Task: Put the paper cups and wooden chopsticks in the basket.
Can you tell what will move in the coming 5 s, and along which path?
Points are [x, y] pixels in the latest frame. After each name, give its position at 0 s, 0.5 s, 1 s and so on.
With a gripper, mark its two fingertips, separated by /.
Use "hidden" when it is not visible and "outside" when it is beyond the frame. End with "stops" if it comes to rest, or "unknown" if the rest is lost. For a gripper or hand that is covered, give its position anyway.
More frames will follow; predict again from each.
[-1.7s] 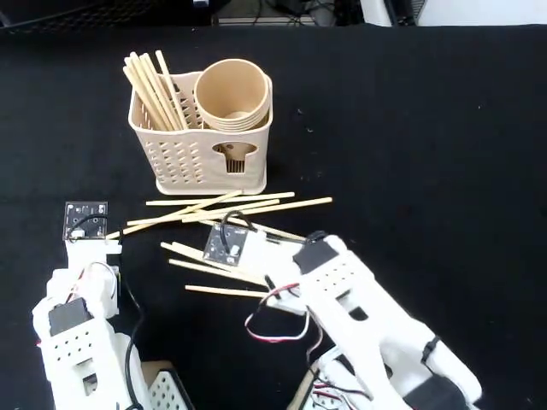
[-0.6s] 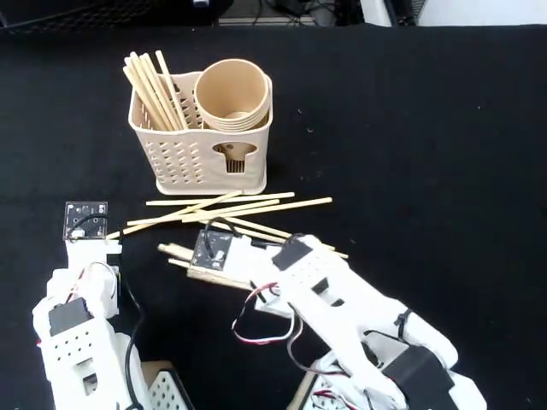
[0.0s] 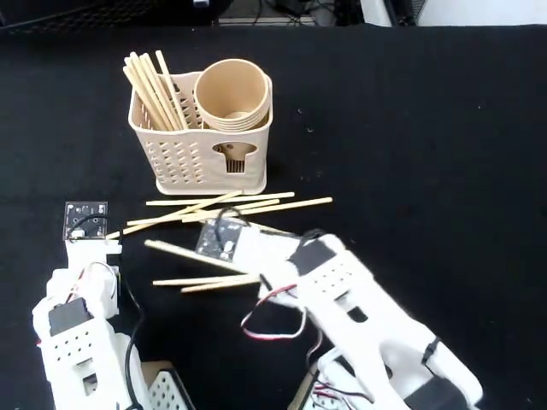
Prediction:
wooden chopstick: [226, 266] [242, 272] [249, 274] [249, 274] [249, 274] [246, 280] [239, 248] [251, 249] [257, 247] stops
wooden chopstick: [231, 266] [253, 266] [262, 266] [261, 267] [261, 268] [255, 281] hidden [279, 253] [296, 270] hidden hidden
wooden chopstick: [233, 278] [235, 275] [235, 276] [235, 277] [235, 277] [230, 278] [258, 264] [260, 257] [262, 254] [263, 252] [260, 256]
wooden chopstick: [261, 279] [274, 290] [279, 290] [279, 290] [279, 290] [275, 289] [244, 277] stops
right gripper: [248, 272]/[251, 262] [261, 268]/[266, 257] [253, 269]/[259, 252] [245, 282]/[253, 258] [250, 288]/[257, 261] [251, 284]/[256, 272] [254, 261]/[259, 250] [261, 263]/[271, 241] [269, 266]/[280, 241] [265, 271]/[276, 244] [255, 278]/[264, 253]

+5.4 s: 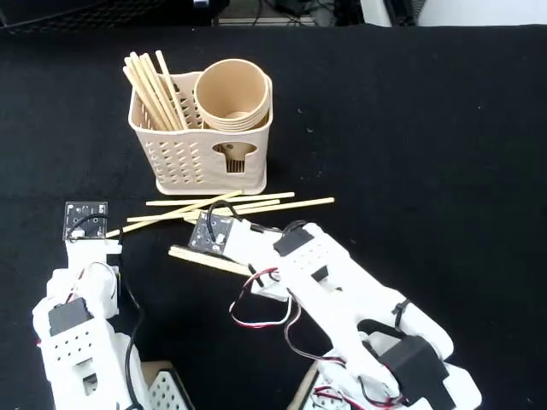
wooden chopstick: hidden hidden hidden [299, 282] hidden hidden hidden hidden hidden [244, 256] [233, 253]
wooden chopstick: [249, 270] [250, 271] [250, 270] [250, 270] [250, 272] [250, 272] [250, 272] [250, 272] [236, 275] [210, 231] [185, 211]
wooden chopstick: [246, 272] [246, 275] [246, 275] [246, 275] [246, 275] [246, 275] [246, 275] [246, 275] [234, 278] [209, 233] [182, 214]
right gripper: [251, 272]/[256, 262] [250, 268]/[257, 253] [239, 258]/[250, 236] [233, 261]/[244, 240] [242, 282]/[251, 257] [238, 275]/[246, 255] [238, 275]/[247, 255] [246, 278]/[250, 266] [238, 278]/[242, 269] [217, 238]/[221, 231] [194, 220]/[199, 212]

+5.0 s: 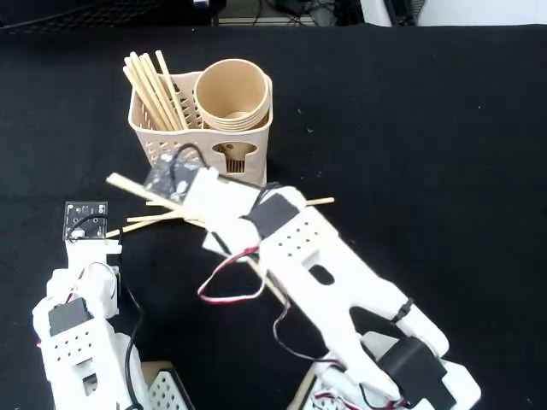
wooden chopstick: [259, 243] [259, 243] [259, 243] [259, 243] [259, 243] [259, 243] [259, 243] [259, 243] [259, 243] [259, 243] [256, 257]
wooden chopstick: [185, 211] [174, 153] [164, 95] [154, 37] [133, 50] [144, 53] [162, 104] stops
wooden chopstick: [182, 214] [172, 155] [161, 96] [150, 38] [131, 51] [141, 54] [167, 104] stops
wooden chopstick: [273, 238] [273, 238] [273, 238] [273, 238] [273, 238] [273, 238] [273, 238] [273, 238] [273, 238] [273, 238] [271, 253]
right gripper: [194, 220]/[199, 212] [177, 159]/[185, 151] [159, 97]/[172, 91] [142, 36]/[158, 31] [132, 65]/[144, 59] [146, 75]/[158, 70] [154, 88]/[177, 74] [183, 124]/[203, 111] [206, 179]/[222, 159] [225, 245]/[238, 215] [228, 255]/[235, 237]

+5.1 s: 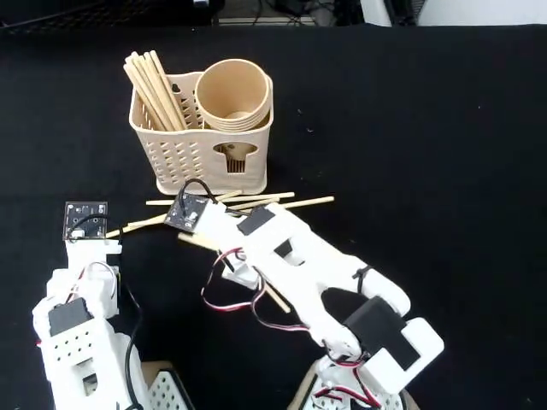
wooden chopstick: [255, 261] [260, 277] [240, 258] [246, 276] [248, 290] stops
wooden chopstick: [233, 257] [256, 272] [266, 328] [270, 348] [270, 348] [270, 348] hidden hidden hidden [263, 328] hidden
wooden chopstick: [270, 256] [278, 277] hidden [268, 257] stops
left gripper: [104, 275]/[115, 275] [104, 275]/[115, 275] [104, 275]/[115, 275] [104, 275]/[115, 275] [99, 276]/[110, 275] [77, 280]/[87, 277] [66, 284]/[76, 280] [62, 286]/[73, 282] stops
right gripper: [228, 254]/[233, 240] [235, 259]/[239, 249] [235, 252]/[239, 243] [245, 274]/[250, 259] [245, 304]/[249, 282] [246, 332]/[247, 306] [242, 356]/[238, 328] [241, 360]/[236, 340] [240, 340]/[238, 330] [237, 323]/[237, 312] [235, 305]/[238, 292]

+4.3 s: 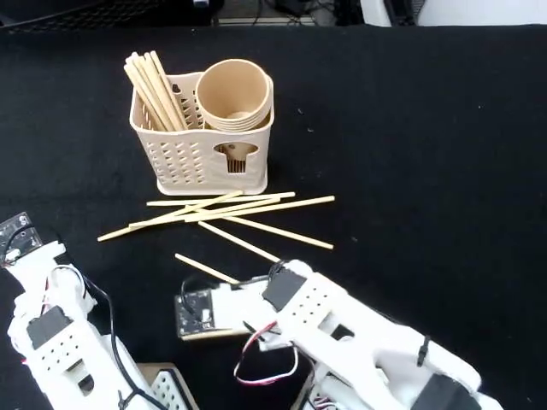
wooden chopstick: [248, 290] [248, 290] [248, 290] [251, 293] [253, 296] [254, 299] [255, 302] [254, 278] [250, 214] stops
wooden chopstick: [263, 328] hidden hidden hidden [246, 299] [247, 303] [244, 306] [244, 305] [247, 298] [257, 293] [258, 292]
right gripper: [238, 330]/[237, 320] [236, 312]/[238, 300] [234, 295]/[239, 280] [234, 293]/[238, 281] [235, 295]/[238, 286] [235, 296]/[238, 287] [234, 294]/[236, 285] [233, 293]/[236, 284] [235, 296]/[238, 286] [253, 269]/[261, 249] [256, 268]/[264, 248]

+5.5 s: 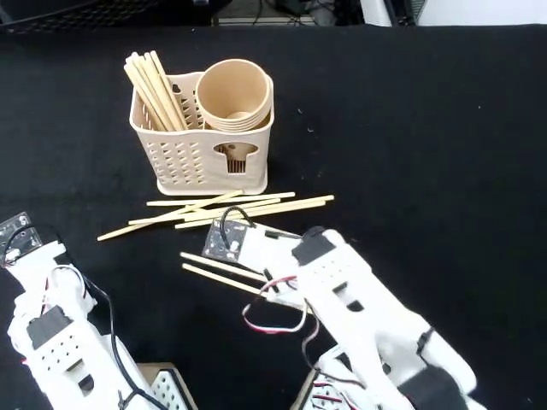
wooden chopstick: [258, 292] [258, 292] [258, 292] [258, 292] [258, 292] [258, 289] [254, 287] [249, 284] [237, 262] [201, 164] [165, 67]
wooden chopstick: [258, 277] [266, 284] [266, 284] [266, 284] [266, 284] [265, 284] [262, 283] [258, 282] [247, 261] [210, 163] [172, 64]
right gripper: [256, 271]/[264, 252] [259, 283]/[267, 259] [247, 293]/[255, 268] [246, 292]/[254, 267] [247, 291]/[254, 273] [246, 286]/[250, 274] [242, 282]/[247, 272] [239, 279]/[243, 269] [229, 260]/[235, 250] [197, 176]/[208, 165] [164, 91]/[181, 79]

